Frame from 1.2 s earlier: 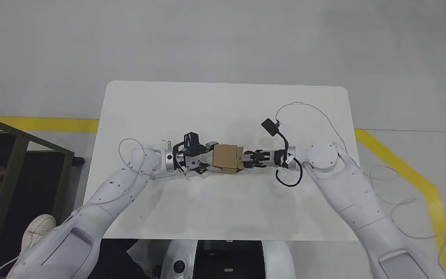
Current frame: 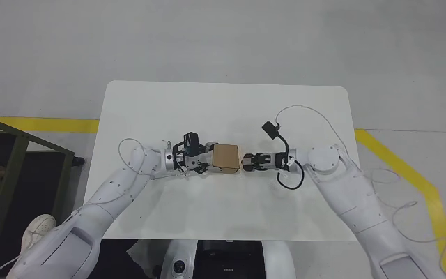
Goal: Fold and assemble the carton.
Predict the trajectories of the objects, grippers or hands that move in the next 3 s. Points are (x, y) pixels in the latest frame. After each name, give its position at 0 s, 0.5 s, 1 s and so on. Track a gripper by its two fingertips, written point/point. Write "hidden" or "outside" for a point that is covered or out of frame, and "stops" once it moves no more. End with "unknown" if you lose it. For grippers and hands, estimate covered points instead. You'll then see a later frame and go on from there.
robot's left gripper: (218, 145)/(222, 168) (218, 145)/(222, 168) (211, 138)/(216, 176) (192, 125)/(201, 162) (170, 114)/(186, 141) (149, 103)/(167, 126) (142, 101)/(162, 125)
robot's right gripper: (241, 162)/(241, 162) (234, 163)/(234, 163) (240, 154)/(244, 156) (247, 140)/(255, 143) (272, 130)/(282, 126) (276, 120)/(293, 114) (279, 114)/(297, 108)

